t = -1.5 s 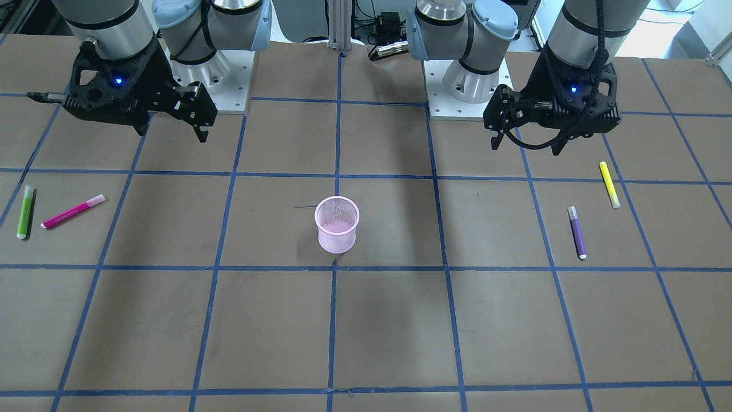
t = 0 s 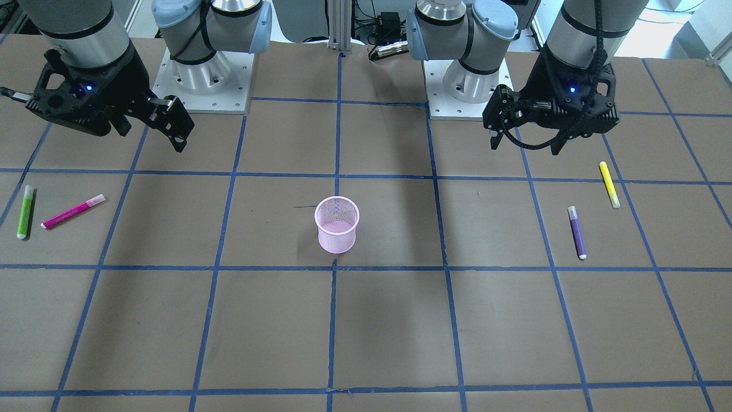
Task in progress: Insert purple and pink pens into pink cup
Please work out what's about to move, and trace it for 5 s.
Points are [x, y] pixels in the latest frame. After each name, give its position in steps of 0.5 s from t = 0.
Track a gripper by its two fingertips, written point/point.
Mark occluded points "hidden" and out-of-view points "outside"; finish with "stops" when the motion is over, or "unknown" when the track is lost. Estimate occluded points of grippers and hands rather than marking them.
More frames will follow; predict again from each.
pink pen: [73, 212] [73, 212] [73, 212] [73, 212] [73, 212] [73, 212] [73, 212] [64, 213] [51, 216] [63, 220] [157, 229]
robot's left gripper: [550, 152]/[495, 147] [552, 152]/[497, 147] [551, 153]/[497, 148] [569, 159]/[515, 149] [592, 177]/[546, 164] [597, 197]/[556, 189] [602, 218]/[562, 215] [602, 227]/[564, 225] [601, 232]/[564, 226] [596, 236]/[562, 229] [590, 239]/[565, 234]
robot's right gripper: [178, 149]/[128, 133] [88, 175]/[53, 148] [47, 207]/[22, 178] [38, 224]/[16, 197] [47, 239]/[26, 211] [65, 236]/[45, 211] [66, 228]/[48, 206] [58, 218]/[54, 213] [46, 224]/[42, 219] [29, 236]/[25, 231] [118, 254]/[112, 249]

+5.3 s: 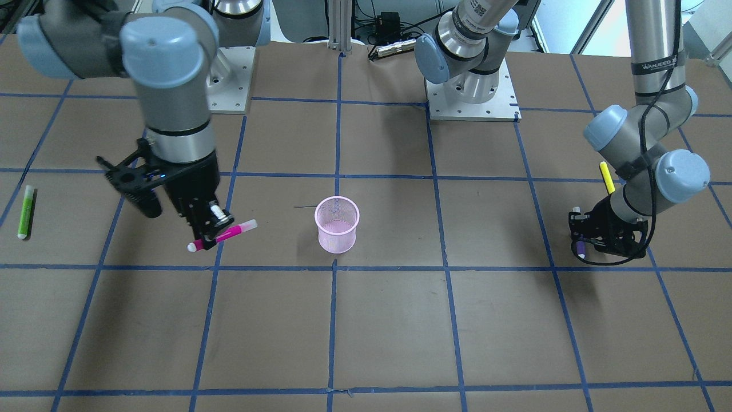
pink pen: [223, 236] [269, 221] [315, 207] [326, 209] [328, 216] [335, 224] stops
purple pen: [579, 233] [584, 235] [590, 237] [585, 240] [577, 243] [561, 239] [511, 227] [446, 209] [384, 194] [351, 200] [345, 209]
robot's left gripper: [582, 239]/[570, 237] [583, 240]/[576, 238] [592, 243]/[585, 242] [591, 245]/[584, 244] [580, 249]/[573, 247] [561, 248]/[554, 246] [519, 238]/[511, 234] [448, 216]/[440, 211] [373, 199]/[366, 193] [345, 209]/[338, 203] [334, 219]/[327, 213]
robot's right gripper: [207, 246]/[201, 241] [293, 217]/[286, 212] [316, 207]/[310, 202] [322, 212]/[315, 207] [323, 219]/[317, 214] [347, 216]/[318, 196] [327, 216]/[284, 194] [250, 205]/[200, 188] [207, 178]/[155, 164] [212, 162]/[158, 156] [206, 160]/[150, 156]

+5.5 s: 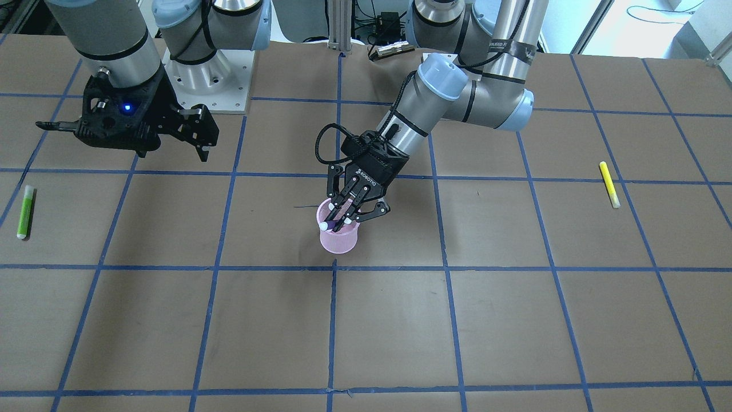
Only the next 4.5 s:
robot's left gripper: [333, 229]/[327, 223] [332, 230]/[326, 225] [332, 225]/[326, 220] [338, 229]/[321, 214] [354, 235]/[317, 206] [381, 233]/[335, 209] [469, 192]/[416, 176] [514, 159]/[458, 150] [531, 143]/[474, 139] [535, 144]/[477, 140]
robot's right gripper: [205, 158]/[149, 154] [211, 153]/[155, 153] [212, 149]/[156, 150] [211, 147]/[155, 148] [211, 145]/[154, 146] stops

